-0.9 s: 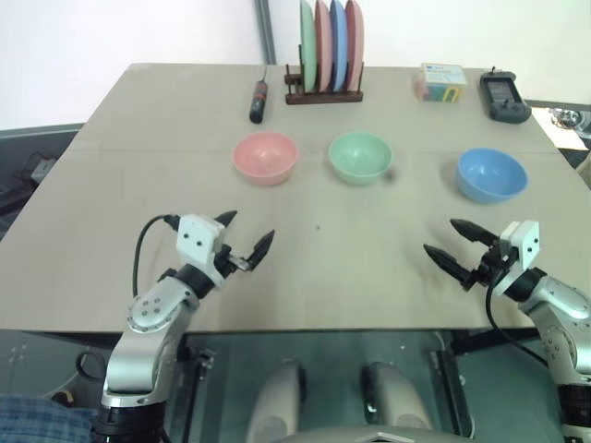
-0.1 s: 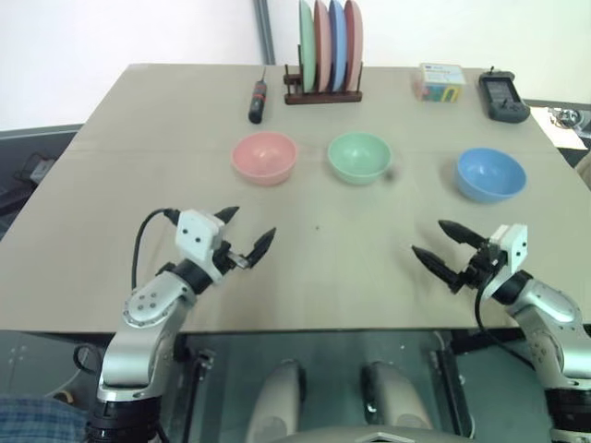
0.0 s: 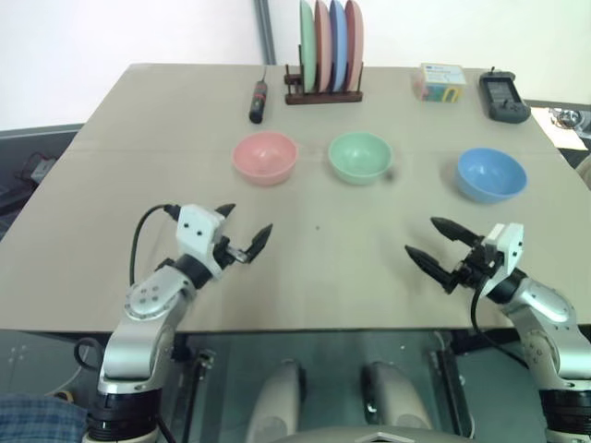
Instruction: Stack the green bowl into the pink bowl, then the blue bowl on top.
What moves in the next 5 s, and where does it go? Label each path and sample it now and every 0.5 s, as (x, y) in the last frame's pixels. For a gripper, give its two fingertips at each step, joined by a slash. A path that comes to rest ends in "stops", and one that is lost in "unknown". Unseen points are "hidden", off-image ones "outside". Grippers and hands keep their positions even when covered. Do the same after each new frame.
pink bowl: (265, 158) (265, 158) (265, 158) (281, 167) (311, 199) (326, 219) stops
green bowl: (359, 158) (359, 158) (359, 158) (359, 158) (359, 158) (359, 158) (359, 158) (355, 158) (359, 153) (346, 148) (333, 200)
left gripper: (235, 204)/(272, 223) (255, 189)/(282, 209) (274, 175)/(292, 194) (291, 184)/(302, 198) (320, 220)/(324, 232) (323, 200)/(331, 231) (226, 177)/(257, 200) (171, 200)/(216, 211) (152, 209)/(204, 217) (182, 192)/(228, 207) (214, 176)/(253, 197)
right gripper: (430, 218)/(404, 246) (426, 207)/(395, 236) (423, 196)/(385, 227) (425, 189)/(385, 222) (423, 186)/(384, 220) (417, 183)/(383, 219) (395, 160)/(377, 198) (360, 160)/(357, 195) (357, 173)/(354, 196) (348, 181)/(346, 194) (331, 203)/(338, 227)

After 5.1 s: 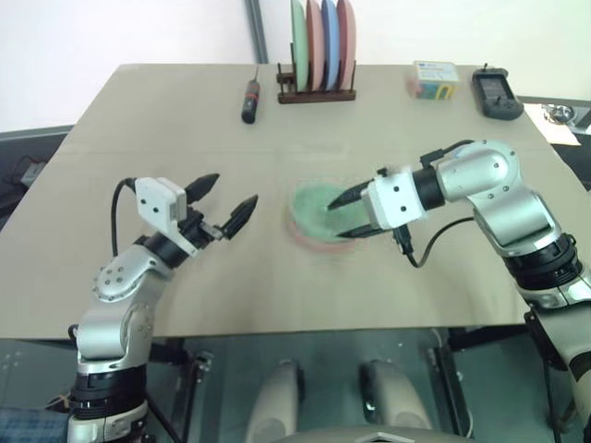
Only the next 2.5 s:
blue bowl: hidden (491, 174) (487, 172) (490, 165) (395, 126) (351, 207)
left gripper: (220, 174)/(258, 195) (257, 160)/(291, 186) (273, 158)/(304, 187) (268, 162)/(300, 191) (272, 172)/(299, 206) (272, 183)/(295, 219)
right gripper: (327, 208)/(336, 235) (436, 146)/(419, 178) (464, 172)/(447, 191) (471, 174)/(457, 191) (403, 150)/(378, 168) (340, 179)/(341, 221)

